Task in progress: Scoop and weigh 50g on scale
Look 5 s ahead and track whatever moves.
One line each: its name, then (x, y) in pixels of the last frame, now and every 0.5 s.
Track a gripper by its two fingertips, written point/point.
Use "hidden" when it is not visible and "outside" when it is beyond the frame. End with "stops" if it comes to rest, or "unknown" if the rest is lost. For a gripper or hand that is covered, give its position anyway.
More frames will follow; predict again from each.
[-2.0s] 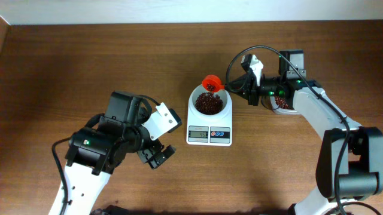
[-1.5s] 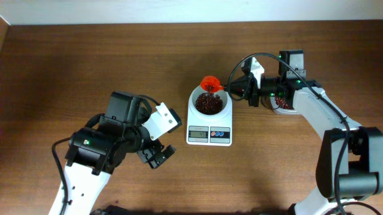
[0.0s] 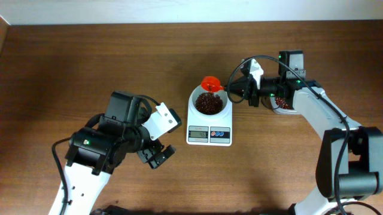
orange measuring scoop: (220, 87) (222, 85) (221, 85) (224, 84) (256, 78) (290, 83) (307, 96) (298, 99) (296, 98) (303, 94) (281, 85)
robot's right gripper: (225, 87)/(225, 87) (226, 86)/(226, 86) (226, 86)/(226, 86) (228, 85)/(228, 85) (261, 79)/(261, 79) (297, 84)/(297, 84) (308, 99)/(309, 99) (294, 100)/(294, 100) (297, 99)/(297, 99) (303, 94)/(303, 94) (283, 86)/(283, 86)

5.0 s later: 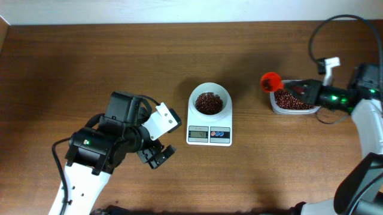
orange measuring scoop: (281, 85) (235, 88) (221, 91) (220, 90) (216, 91) (238, 79) (230, 83) (224, 84) (225, 85) (228, 85) (230, 89)
robot's right gripper: (283, 86)/(283, 86) (238, 88)/(238, 88) (223, 91)/(223, 91) (222, 91)/(222, 91) (219, 90)/(219, 90) (242, 80)/(242, 80) (233, 83)/(233, 83) (227, 85)/(227, 85) (229, 84)/(229, 84) (230, 85)/(230, 85) (232, 89)/(232, 89)

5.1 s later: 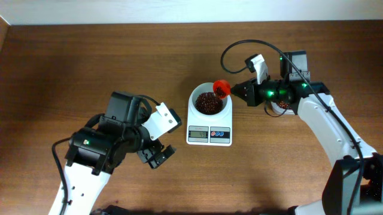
orange measuring scoop: (230, 90) (228, 93) (227, 96) (225, 96) (226, 91) (230, 84) (230, 86) (228, 89) (228, 90) (241, 87) (260, 83)
robot's right gripper: (232, 90)/(232, 90) (230, 93)/(230, 93) (229, 95)/(229, 95) (228, 96)/(228, 96) (229, 86)/(229, 86) (233, 84)/(233, 84) (233, 87)/(233, 87) (231, 89)/(231, 89) (235, 87)/(236, 87) (238, 89)/(238, 89) (269, 84)/(269, 84)

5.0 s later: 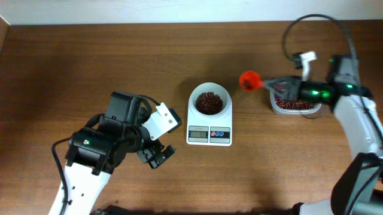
orange measuring scoop: (260, 83) (302, 100) (314, 102) (315, 98) (314, 95) (307, 92) (291, 100) (277, 128) (264, 147) (269, 141) (271, 144)
robot's right gripper: (269, 84)/(269, 84) (304, 101)/(304, 101) (314, 102)/(314, 102) (304, 97)/(304, 97) (316, 94)/(316, 94) (311, 93)/(311, 93) (296, 89)/(296, 89) (289, 125)/(289, 125) (267, 151)/(267, 151) (271, 145)/(271, 145) (274, 144)/(274, 145)

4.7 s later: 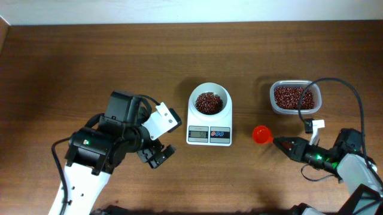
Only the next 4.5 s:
orange measuring scoop: (271, 139) (271, 147) (273, 145) (276, 143) stops
robot's right gripper: (274, 140)/(274, 140) (273, 147)/(273, 148) (270, 146)/(282, 158) (288, 139)/(305, 156) (301, 133)/(321, 152) (299, 119)/(319, 130) (288, 125)/(307, 131) (286, 124)/(301, 134) (270, 132)/(291, 130) (260, 147)/(285, 141)

